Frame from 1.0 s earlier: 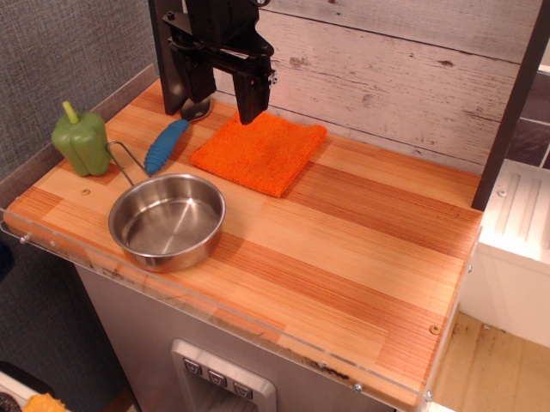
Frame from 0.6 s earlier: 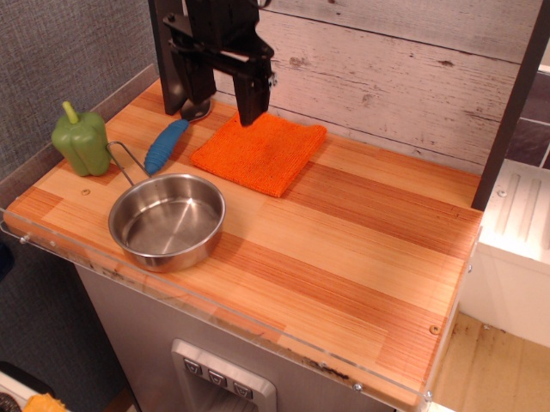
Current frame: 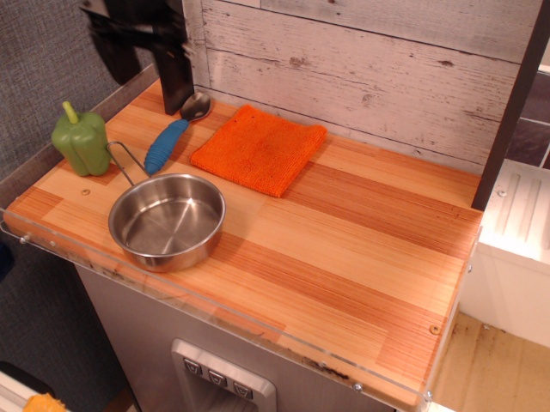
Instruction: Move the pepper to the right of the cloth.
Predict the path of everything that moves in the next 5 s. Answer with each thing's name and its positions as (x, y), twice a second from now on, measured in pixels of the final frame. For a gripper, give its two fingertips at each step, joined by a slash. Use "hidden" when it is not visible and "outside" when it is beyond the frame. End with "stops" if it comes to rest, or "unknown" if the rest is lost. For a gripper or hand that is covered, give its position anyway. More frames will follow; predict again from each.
green bell pepper: (82, 143) (82, 143) (82, 143) (79, 143) (77, 142) (86, 137) (171, 97) (278, 130) (340, 156) stops
black robot gripper: (128, 80)/(177, 92) (53, 78)/(100, 91) (49, 102)/(95, 117) (44, 118)/(85, 132) (61, 116)/(74, 122) (70, 111)/(82, 115) (150, 70)/(162, 72) (264, 104)/(275, 108) (331, 131)/(342, 136) (321, 115)/(349, 127) (311, 99)/(357, 118)

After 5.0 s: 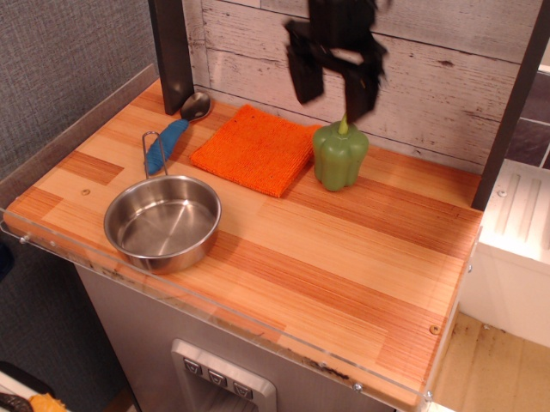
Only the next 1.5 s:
black robot gripper: (311, 99)/(357, 118) (172, 62)/(223, 78) (114, 68)/(162, 86) (115, 68)/(162, 86)

